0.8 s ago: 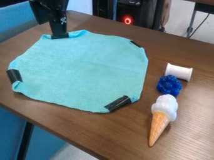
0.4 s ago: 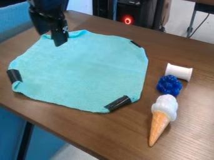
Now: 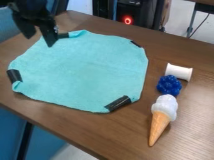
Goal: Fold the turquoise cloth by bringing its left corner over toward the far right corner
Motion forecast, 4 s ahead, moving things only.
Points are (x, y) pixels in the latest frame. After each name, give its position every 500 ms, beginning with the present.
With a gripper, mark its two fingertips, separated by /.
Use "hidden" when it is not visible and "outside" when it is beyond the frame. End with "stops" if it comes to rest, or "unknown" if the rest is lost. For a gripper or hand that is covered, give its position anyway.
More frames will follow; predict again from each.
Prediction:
turquoise cloth with black tape: (81, 69) (81, 69) (81, 70) (81, 70) (80, 70) (82, 71) (90, 70) (95, 67) (100, 61)
black robot gripper: (29, 38)/(50, 47) (15, 52)/(39, 55) (5, 63)/(30, 63) (3, 68)/(25, 69) (1, 73)/(20, 76) (14, 79)/(19, 79) (27, 59)/(32, 58) (50, 41)/(55, 41) (82, 29)/(87, 28)

